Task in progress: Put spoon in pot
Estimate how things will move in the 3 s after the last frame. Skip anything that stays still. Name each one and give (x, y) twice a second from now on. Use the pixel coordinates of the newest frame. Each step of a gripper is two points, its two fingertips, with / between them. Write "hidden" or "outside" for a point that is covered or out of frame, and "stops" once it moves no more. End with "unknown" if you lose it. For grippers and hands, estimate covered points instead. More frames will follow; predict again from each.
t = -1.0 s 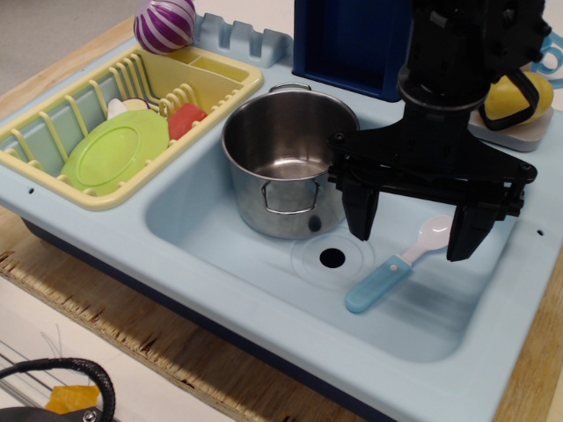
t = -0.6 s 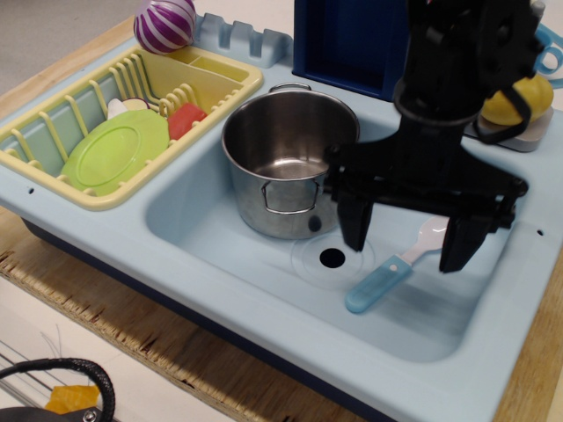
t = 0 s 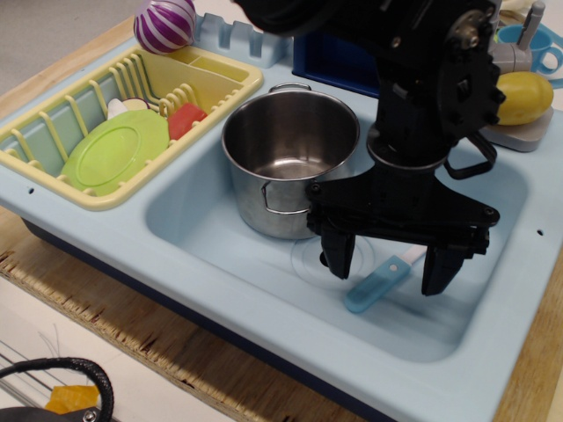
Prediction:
white spoon with blue handle: (400, 264) (400, 264) (400, 265) (387, 262) (401, 271) (387, 220) (358, 148)
black robot gripper: (340, 277)/(430, 294) (342, 281)/(427, 296) (352, 285)/(421, 293) (368, 279)/(404, 281) (381, 292)/(417, 295) (366, 243)/(405, 247) (334, 171)/(376, 175)

